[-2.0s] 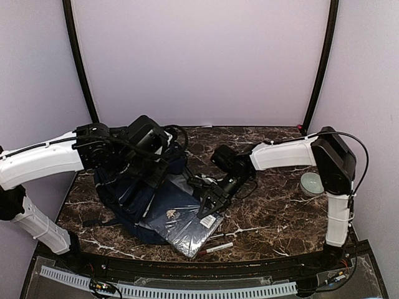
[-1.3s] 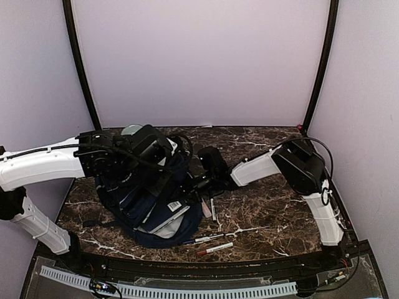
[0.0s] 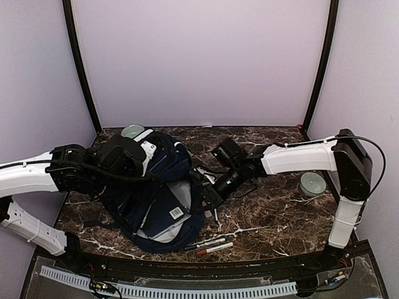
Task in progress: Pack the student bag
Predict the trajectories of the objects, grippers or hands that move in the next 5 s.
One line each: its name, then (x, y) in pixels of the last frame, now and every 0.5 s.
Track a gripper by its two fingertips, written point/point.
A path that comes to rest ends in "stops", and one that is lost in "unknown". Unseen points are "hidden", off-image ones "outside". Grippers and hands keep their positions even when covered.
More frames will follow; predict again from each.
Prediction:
left gripper: (142, 201)/(146, 202) (141, 201)/(145, 202) (140, 201)/(144, 202) (140, 201)/(144, 202) (141, 201)/(144, 202) (144, 202)/(148, 203) (151, 202)/(155, 204) (157, 203)/(161, 204) (165, 197)/(171, 196) (164, 191)/(170, 184) (146, 219)/(155, 212)
right gripper: (191, 211)/(199, 213) (198, 216)/(206, 218) (181, 222)/(188, 225) (169, 227)/(175, 231) (160, 222)/(165, 226) (164, 217)/(169, 221) (182, 220)/(187, 224) (200, 223)/(206, 227) (218, 209)/(223, 212) (218, 204)/(224, 207) (200, 202)/(207, 206)

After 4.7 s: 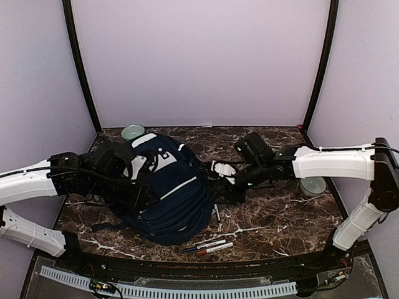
left gripper: (147, 209)/(156, 201) (146, 228)/(154, 223) (146, 240)/(154, 236) (147, 241)/(154, 237) (145, 239)/(152, 236) (146, 238)/(151, 236) (146, 237)/(151, 233) (152, 237)/(156, 232) (170, 235)/(174, 230) (190, 232)/(193, 227) (189, 230)/(192, 224)
right gripper: (210, 199)/(216, 204) (190, 205)/(198, 209) (181, 208)/(189, 211) (182, 209)/(190, 211) (183, 209)/(190, 211) (184, 209)/(189, 211) (183, 208)/(187, 210) (165, 204)/(169, 206) (163, 197)/(166, 199) (179, 185)/(183, 188) (201, 183)/(207, 188)

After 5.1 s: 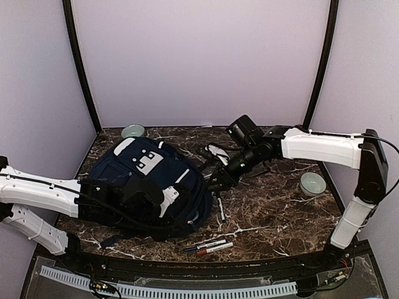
left gripper: (188, 230)/(190, 224) (180, 236)/(182, 232) (174, 237)/(176, 233) (173, 237)/(175, 233) (171, 236)/(173, 232) (171, 234)/(173, 231) (171, 234)/(173, 231) (171, 235)/(173, 231) (171, 234)/(173, 231) (169, 231)/(170, 228) (167, 232)/(169, 228)
right gripper: (206, 185)/(212, 190) (201, 225)/(209, 230) (192, 226)/(199, 231) (187, 224)/(194, 229) (191, 224)/(197, 229) (193, 218)/(199, 223) (185, 222)/(191, 227) (181, 221)/(186, 225) (184, 220)/(187, 223) (201, 207)/(204, 209) (206, 198)/(209, 200)

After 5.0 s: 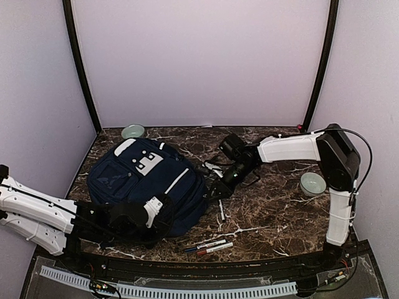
navy backpack: (147, 188) (149, 192) (148, 194) (148, 194) (145, 193) (146, 196) stops
pink highlighter: hidden (207, 193) (207, 193) (207, 193) (207, 193) (207, 193) (207, 193) (207, 193) (207, 193) (226, 180) (244, 189)
left gripper: (167, 232)/(169, 229) (157, 238)/(158, 234) (151, 240)/(153, 236) (151, 240)/(153, 237) (149, 240)/(151, 236) (150, 248)/(153, 242) (147, 240)/(153, 232) (144, 229)/(150, 221) (152, 229)/(159, 222) (152, 224)/(158, 219) (165, 225)/(172, 220)
right gripper: (206, 197)/(209, 199) (213, 196)/(216, 198) (208, 186)/(211, 188) (203, 179)/(207, 181) (195, 174)/(199, 176) (208, 167)/(216, 170) (217, 180)/(227, 183) (208, 194)/(216, 197) (206, 195)/(213, 197) (231, 185)/(235, 183) (249, 194)/(252, 191)

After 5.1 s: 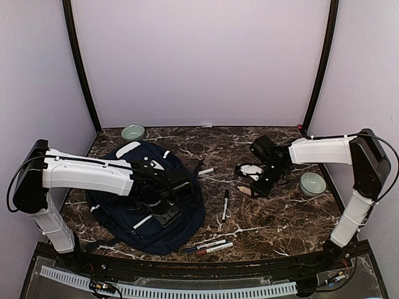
pink highlighter: (246, 191) (245, 191) (229, 186) (214, 181) (195, 189) hidden hidden (155, 179) (156, 181) (158, 183) (158, 184)
left gripper: (167, 226)/(175, 220) (170, 224)/(176, 218) (161, 213)/(167, 209) (152, 202)/(157, 199) (136, 191)/(140, 192) (132, 189)/(136, 190) (131, 188)/(134, 189) (134, 189)/(137, 190) (137, 193)/(141, 193) (139, 194)/(143, 195) (140, 196)/(143, 197)
right gripper: (251, 196)/(255, 193) (251, 196)/(254, 193) (236, 191)/(239, 187) (222, 186)/(224, 181) (185, 193)/(187, 188) (161, 192)/(163, 187) (153, 189)/(155, 184) (167, 197)/(171, 191) (212, 240)/(216, 233) (207, 248)/(207, 241) (205, 247)/(204, 242)

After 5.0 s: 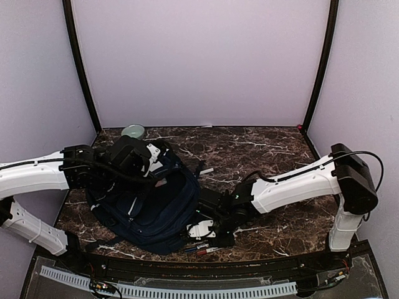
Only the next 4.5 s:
blue-capped marker: (205, 246) (204, 244) (203, 233) (187, 211) (166, 194) (163, 193) stops
right gripper: (205, 247)/(204, 242) (204, 246)/(203, 241) (204, 235)/(203, 231) (188, 213)/(188, 209) (172, 200)/(172, 195) (182, 211)/(183, 206) (192, 223)/(194, 216) (198, 232)/(200, 225) (203, 240)/(204, 234) (209, 249)/(208, 243)

